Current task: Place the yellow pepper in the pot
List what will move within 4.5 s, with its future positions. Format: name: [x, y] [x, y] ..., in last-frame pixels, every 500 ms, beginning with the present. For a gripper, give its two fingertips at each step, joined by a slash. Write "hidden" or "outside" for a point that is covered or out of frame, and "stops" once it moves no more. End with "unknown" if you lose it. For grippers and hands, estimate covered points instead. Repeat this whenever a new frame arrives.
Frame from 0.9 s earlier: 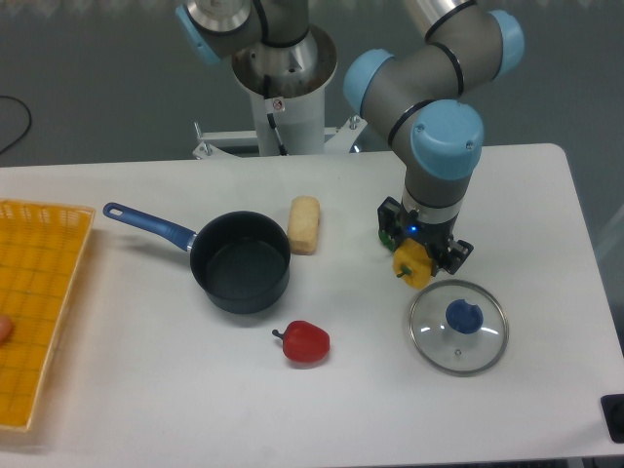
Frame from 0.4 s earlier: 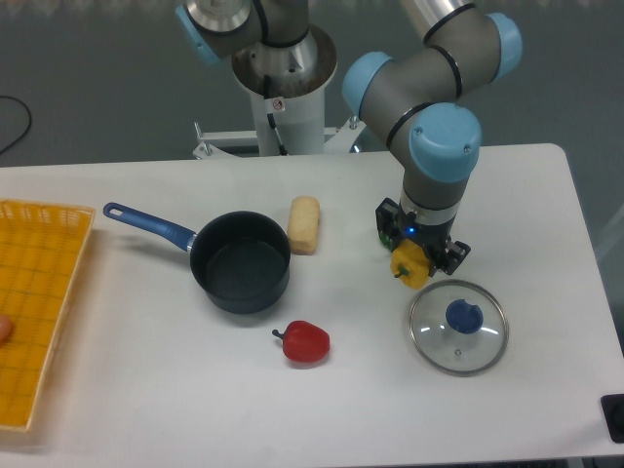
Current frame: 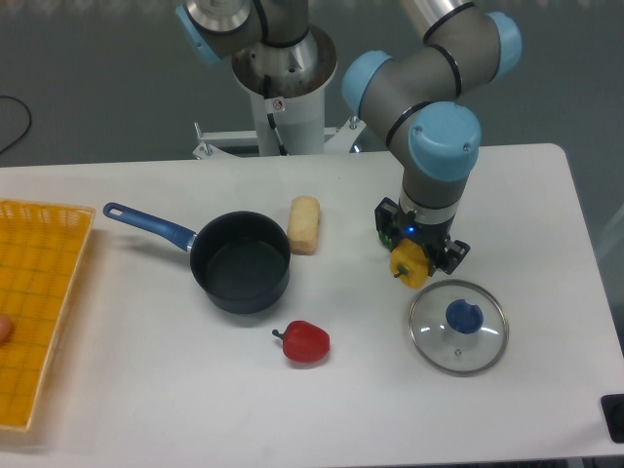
yellow pepper: [409, 263] [371, 274] [297, 274] [243, 267] [243, 255] [242, 251] [242, 255] [248, 261] [253, 266] [257, 271]
gripper: [425, 268]/[405, 255] [389, 278]/[369, 266] [314, 279]/[294, 268] [253, 271]/[234, 259] [247, 260]/[229, 248] [245, 260]/[228, 247] [242, 268]/[225, 255] [244, 271]/[223, 255] [247, 273]/[219, 251] [247, 274]/[217, 249]

